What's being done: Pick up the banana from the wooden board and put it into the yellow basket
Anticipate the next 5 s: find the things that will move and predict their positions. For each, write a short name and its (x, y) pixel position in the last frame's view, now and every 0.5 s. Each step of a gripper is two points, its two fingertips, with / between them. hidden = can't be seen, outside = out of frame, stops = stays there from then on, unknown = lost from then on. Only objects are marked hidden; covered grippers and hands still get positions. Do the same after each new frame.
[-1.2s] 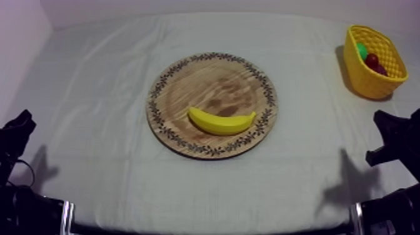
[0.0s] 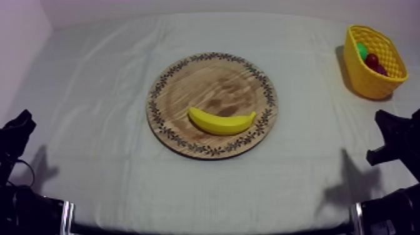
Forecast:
yellow banana: (222, 123) (222, 123) (222, 123) (222, 123) (222, 123) (222, 123) (222, 123) (222, 123) (222, 122) (225, 119) (229, 116)
robot's right gripper: (383, 121)/(383, 121) (382, 121)/(382, 121) (388, 109)/(388, 109) (403, 41)/(404, 40) outside (292, 27)/(294, 24) (265, 74)/(275, 49) (232, 108)/(246, 72) (225, 123)/(239, 91) (228, 134)/(239, 105) (228, 132)/(234, 114)

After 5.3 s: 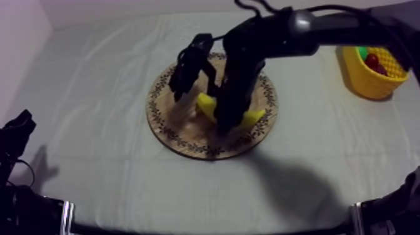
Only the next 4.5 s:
yellow banana: (230, 114) (283, 58) (338, 23) (368, 22) (373, 32) hidden hidden hidden hidden hidden
robot's right gripper: (233, 123)/(238, 107) (277, 70)/(286, 56) (340, 24)/(353, 18) (370, 18)/(384, 18) (371, 32)/(388, 33) (381, 30)/(402, 32) (395, 40)/(409, 39) (405, 83)/(406, 83) (383, 125)/(384, 125) (382, 123)/(382, 122)

